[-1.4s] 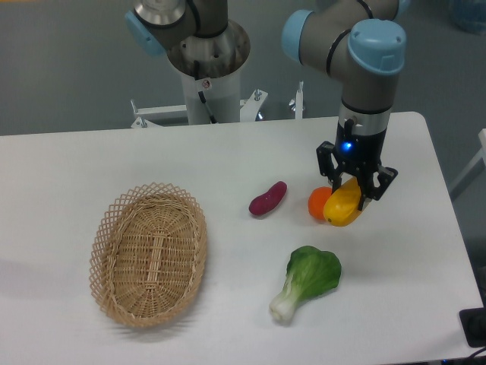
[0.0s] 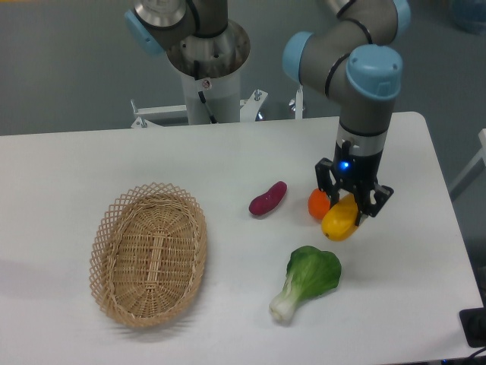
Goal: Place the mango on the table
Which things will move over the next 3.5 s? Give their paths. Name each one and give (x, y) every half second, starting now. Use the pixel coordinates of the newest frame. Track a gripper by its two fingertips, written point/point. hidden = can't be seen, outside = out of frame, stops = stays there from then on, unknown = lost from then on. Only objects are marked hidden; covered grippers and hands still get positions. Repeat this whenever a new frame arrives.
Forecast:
yellow mango: (341, 217) (358, 243) (361, 257) (355, 254) (360, 254) stops
gripper: (352, 220)/(338, 212) (372, 247)/(359, 240) (374, 260)/(362, 252) (368, 257)/(358, 247) (377, 261)/(350, 235) (388, 261)/(356, 234) (393, 232)/(357, 206) (401, 175)/(363, 150)

